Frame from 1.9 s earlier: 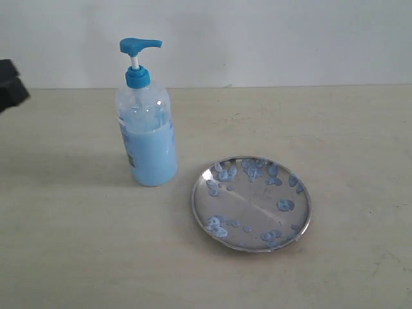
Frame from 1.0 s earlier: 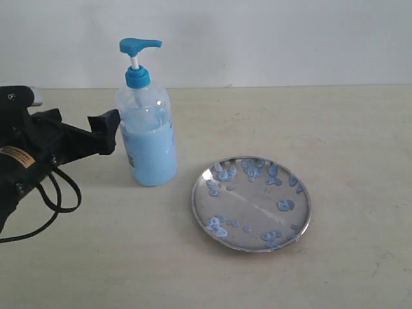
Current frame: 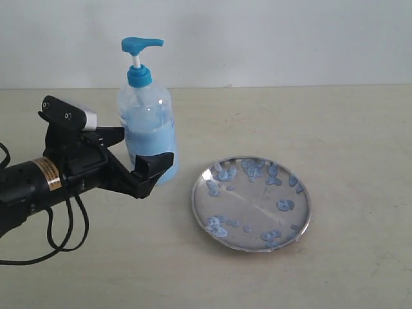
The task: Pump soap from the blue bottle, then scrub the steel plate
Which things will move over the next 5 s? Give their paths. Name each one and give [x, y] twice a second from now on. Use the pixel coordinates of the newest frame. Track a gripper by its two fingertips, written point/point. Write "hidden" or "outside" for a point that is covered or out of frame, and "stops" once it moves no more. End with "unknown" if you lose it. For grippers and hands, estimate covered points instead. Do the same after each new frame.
blue soap pump bottle: [147, 121] [150, 119] [158, 115] [168, 111] [193, 119] [204, 122] [195, 118] [193, 118] [192, 118] stops
robot's left gripper: [126, 132]/[171, 157] [118, 115]/[166, 140] [150, 99]/[193, 124] [161, 99]/[194, 123] [183, 102]/[210, 138] [197, 108]/[218, 149] [188, 107]/[218, 139] stops
robot's right gripper: outside outside outside outside outside outside [397, 112]/[397, 112] [244, 13]/[244, 13] [210, 48]/[210, 48] [203, 58]/[203, 58] [204, 57]/[204, 57]

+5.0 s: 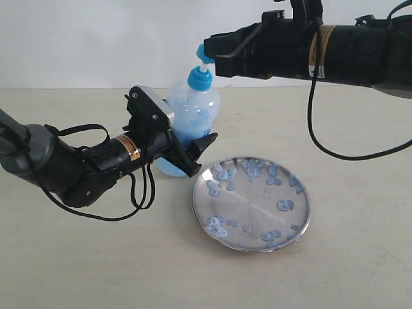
blue soap pump bottle: [190, 117] [183, 117] stops
robot's left gripper: [186, 107]/[215, 138] [179, 110]/[212, 130] [176, 120]/[215, 145] [131, 49]/[184, 68] outside outside outside outside stops
robot's right gripper: [204, 57]/[204, 57] outside [346, 161]/[346, 161] [349, 171]/[349, 171] [289, 104]/[289, 104] [272, 188]/[272, 188] [225, 187]/[225, 187] [241, 167]/[241, 167] [259, 185]/[259, 185] [242, 181]/[242, 181] [279, 170]/[279, 170]

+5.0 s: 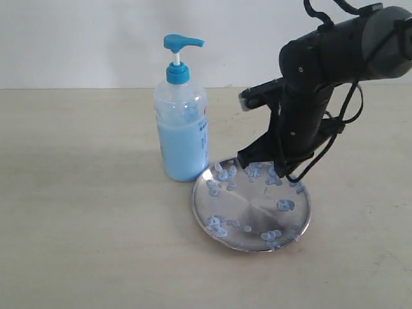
robot's right gripper: [279, 170]/[279, 170] outside outside outside outside outside outside stops

